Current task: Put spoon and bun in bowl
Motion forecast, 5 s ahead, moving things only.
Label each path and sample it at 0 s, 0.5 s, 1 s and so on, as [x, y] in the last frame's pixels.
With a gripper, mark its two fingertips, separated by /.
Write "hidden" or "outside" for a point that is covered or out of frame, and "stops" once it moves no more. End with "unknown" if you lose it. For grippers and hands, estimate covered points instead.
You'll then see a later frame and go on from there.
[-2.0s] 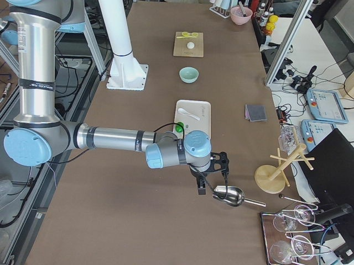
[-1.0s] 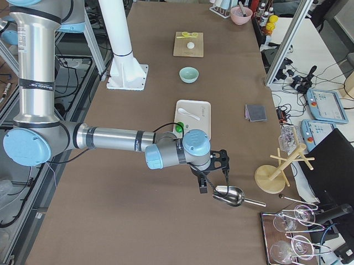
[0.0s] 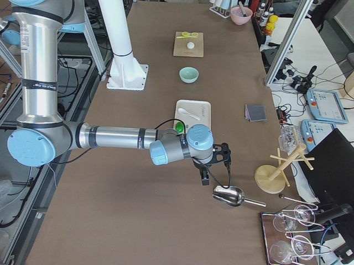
white spoon: [188, 114] [188, 114] [188, 114] [188, 114] [188, 114] [188, 114] [189, 111] [190, 107] [190, 97] [191, 87] [191, 76]
robot's left gripper: outside outside outside/[201, 3] [205, 9]/[204, 13] [205, 15]/[205, 18] [205, 15]/[205, 19] [205, 15]/[205, 19] [205, 18]/[205, 21] [202, 28]/[202, 32] [197, 38]/[198, 43] [194, 40]/[195, 45]
robot's right gripper: [203, 161]/[205, 180] [205, 144]/[208, 161] [207, 121]/[207, 135] [203, 109]/[199, 120] [198, 108]/[193, 118] [193, 111]/[190, 119] [192, 114]/[190, 118] [193, 110]/[192, 112] [200, 89]/[199, 90] [201, 75]/[200, 77] [198, 71]/[195, 76]

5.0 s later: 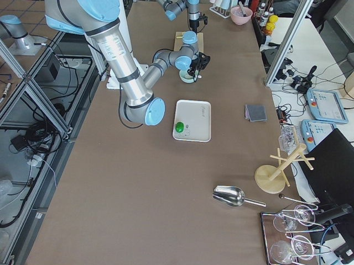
robot's left gripper: [194, 40]/[195, 45] [191, 42]/[190, 47] [190, 45]/[189, 49] [192, 48]/[191, 50] [189, 59]/[189, 60] [187, 64]/[187, 66] [191, 49]/[189, 53] [197, 30]/[194, 35] [201, 9]/[197, 14] [200, 1]/[196, 5] [198, 1]/[195, 6]
robot's right gripper: [198, 71]/[195, 76] [200, 67]/[193, 78] [201, 70]/[194, 80] [202, 74]/[196, 85] [208, 88]/[202, 99] [210, 95]/[205, 107] [210, 100]/[205, 113] [210, 116]/[207, 130] [203, 140]/[204, 157] [199, 160]/[201, 179] [201, 160]/[205, 179]

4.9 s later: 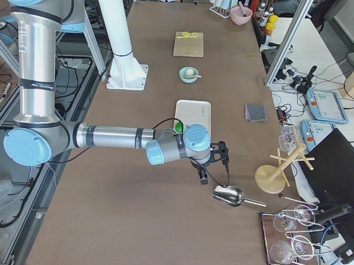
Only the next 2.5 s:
robot's right gripper: [200, 160]/[204, 179] [202, 161]/[205, 181] [201, 165]/[204, 184] [202, 162]/[205, 182] [203, 160]/[206, 179] [208, 152]/[213, 170]

